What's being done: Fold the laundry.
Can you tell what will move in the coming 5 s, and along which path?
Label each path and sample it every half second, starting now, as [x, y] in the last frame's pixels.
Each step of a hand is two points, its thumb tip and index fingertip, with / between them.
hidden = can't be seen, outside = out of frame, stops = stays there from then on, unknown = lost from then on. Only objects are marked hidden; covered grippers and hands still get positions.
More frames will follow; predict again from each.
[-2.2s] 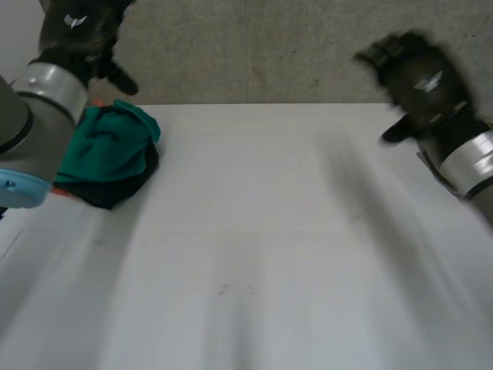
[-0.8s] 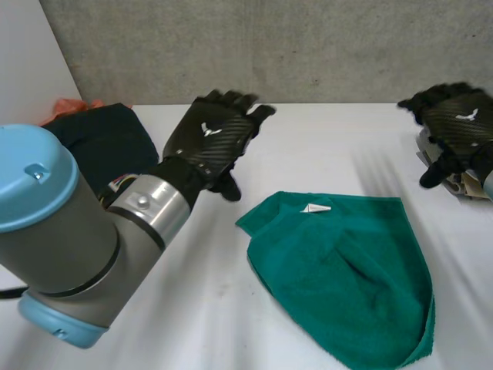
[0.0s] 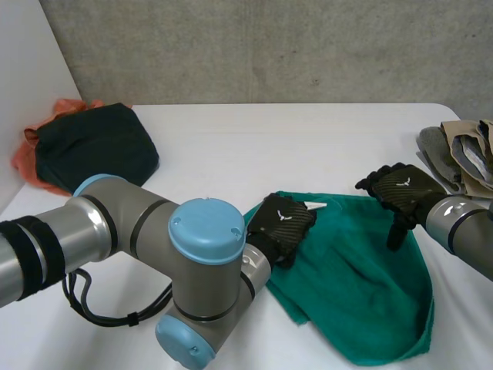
green towel: [347, 270] [293, 233] [270, 229] [273, 230] [276, 232] [279, 233] [280, 214] [281, 196] [279, 187] [273, 193] [267, 198]
left robot hand: [287, 264]/[312, 220] [225, 191]/[242, 137] [190, 181]/[203, 128] [186, 203]/[199, 157] [182, 224]/[195, 187] [178, 246]/[191, 216] [162, 191]/[173, 162] [145, 137]/[155, 109] [136, 127]/[146, 98] [136, 185]/[151, 150] [136, 243]/[155, 201]
right robot hand: [393, 246]/[358, 186] [396, 243]/[356, 183] [386, 263]/[336, 210] [381, 258]/[338, 213] [375, 253]/[340, 216] [370, 248]/[343, 219] [389, 198]/[366, 169] [408, 147]/[390, 119] [415, 135]/[398, 106] [404, 180]/[385, 150] [393, 226]/[372, 194]

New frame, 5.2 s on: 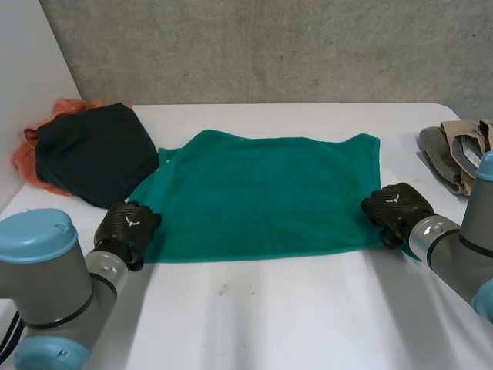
green towel: [265, 200] [264, 201] [263, 200] [266, 194] [270, 194] [297, 224] [294, 231] [291, 238] [289, 230] [281, 213] [285, 211]
left robot hand: [136, 267]/[157, 222] [133, 265]/[154, 223] [133, 257]/[151, 219] [133, 234]/[148, 210] [116, 234]/[132, 207] [139, 233]/[153, 208] [133, 265]/[150, 235] [127, 297]/[148, 261] [136, 274]/[156, 234] [153, 202]/[163, 166] [154, 231]/[174, 178]
right robot hand: [389, 244]/[367, 212] [394, 244]/[372, 212] [398, 245]/[374, 212] [398, 246]/[374, 214] [412, 227]/[394, 199] [439, 237]/[414, 212] [452, 256]/[420, 228] [466, 274]/[427, 243] [445, 240]/[418, 214] [383, 177]/[367, 138] [387, 197]/[358, 148]

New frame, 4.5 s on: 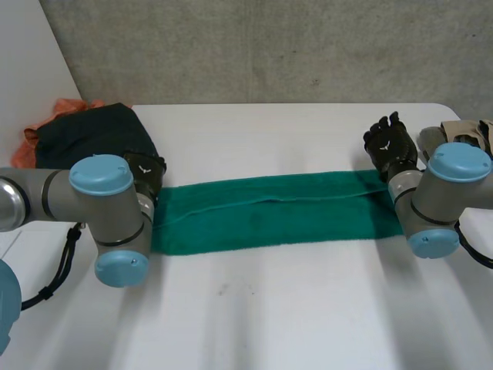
green towel: [281, 213] [285, 211] [281, 208] [276, 205] [271, 204] [264, 208] [265, 213] [278, 223] [297, 232] [263, 237] [263, 237]
left robot hand: [153, 202]/[163, 166] [154, 231]/[174, 178] [144, 227]/[162, 184] [133, 223]/[149, 189] [125, 221]/[140, 190] [121, 221]/[136, 182] [132, 225]/[148, 179] [164, 235]/[182, 182] [188, 251]/[208, 190] [182, 238]/[199, 170] [238, 251]/[252, 190]
right robot hand: [383, 177]/[367, 138] [387, 197]/[358, 148] [391, 211]/[368, 168] [395, 226]/[377, 187] [367, 229]/[349, 194] [289, 216]/[263, 183] [267, 215]/[237, 182] [329, 232]/[303, 198] [387, 240]/[363, 206] [256, 281]/[207, 224] [302, 255]/[281, 195]

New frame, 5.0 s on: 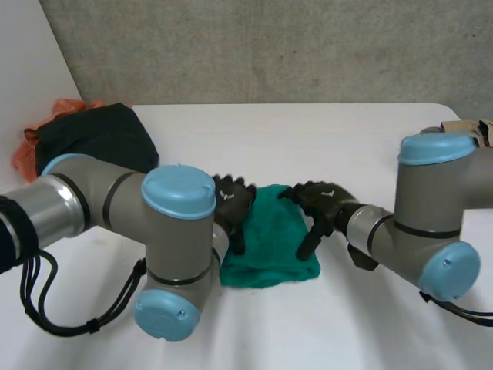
green towel: [263, 237] [263, 237] [263, 237] [260, 230] [257, 222] [254, 214] [434, 45] [473, 107] [468, 135] stops
left robot hand: [238, 251]/[252, 190] [224, 214]/[244, 142] [238, 227]/[265, 151] [236, 226]/[263, 151] [235, 226]/[261, 151] [233, 226]/[260, 151] [255, 199]/[288, 116] [257, 206]/[290, 125] [255, 214]/[287, 135] [206, 200]/[232, 137] [146, 181]/[163, 138]
right robot hand: [302, 255]/[281, 195] [320, 232]/[288, 165] [289, 283]/[253, 227] [286, 266]/[253, 218] [282, 249]/[254, 209] [279, 232]/[255, 200] outside outside outside outside outside

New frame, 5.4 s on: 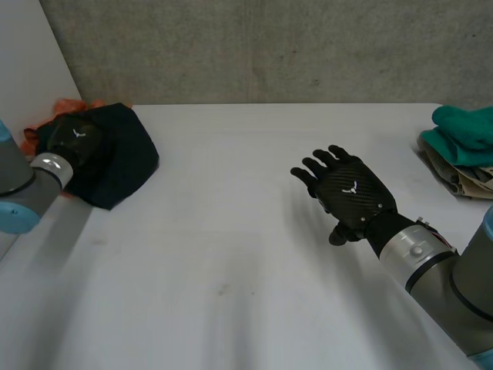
dark navy shorts: [97, 154] [134, 140] [206, 170] [246, 210] [246, 201] [260, 197] [263, 203] [261, 204] [265, 177] [273, 123] [283, 53]
left robot hand: [99, 166]/[108, 139] [162, 159]/[173, 125] [245, 180]/[274, 129] [236, 209]/[268, 163] [199, 203]/[220, 171] [210, 178]/[228, 136] [179, 201]/[198, 145] [157, 239]/[173, 189] [133, 196]/[151, 153] [108, 141]/[131, 96] outside
right robot hand: [334, 240]/[293, 171] [366, 223]/[333, 152] [396, 209]/[372, 135] [362, 220]/[340, 173] [324, 220]/[310, 193] [339, 161]/[326, 120] [345, 204]/[328, 150] [331, 255]/[315, 212] [369, 200]/[344, 155] [416, 139]/[381, 83] outside

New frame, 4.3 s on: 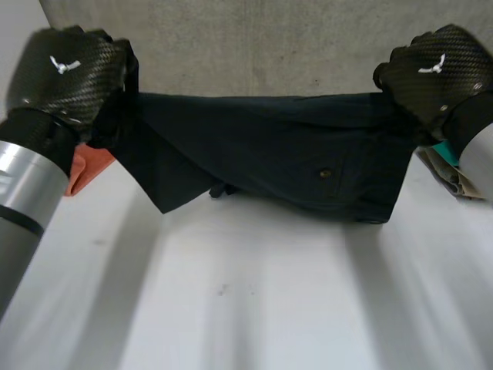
dark navy shorts: [270, 151] [279, 81] [277, 91] [274, 203] [283, 231] [281, 189] [297, 198] [313, 206] [291, 209] [286, 214] [288, 218]
left robot hand: [108, 141]/[131, 96] outside outside [187, 274]/[212, 237] [196, 279]/[223, 233] [218, 155]/[228, 106] [211, 177]/[226, 115] [205, 200]/[224, 125] [203, 192]/[222, 113] [216, 207]/[233, 137] [232, 229]/[247, 171]
right robot hand: [416, 139]/[381, 83] outside outside [369, 245]/[350, 215] [383, 249]/[367, 213] [362, 168]/[352, 120] [386, 177]/[374, 137] [411, 185]/[396, 153] [296, 230]/[254, 181] [286, 237]/[246, 183] [312, 232]/[282, 179]

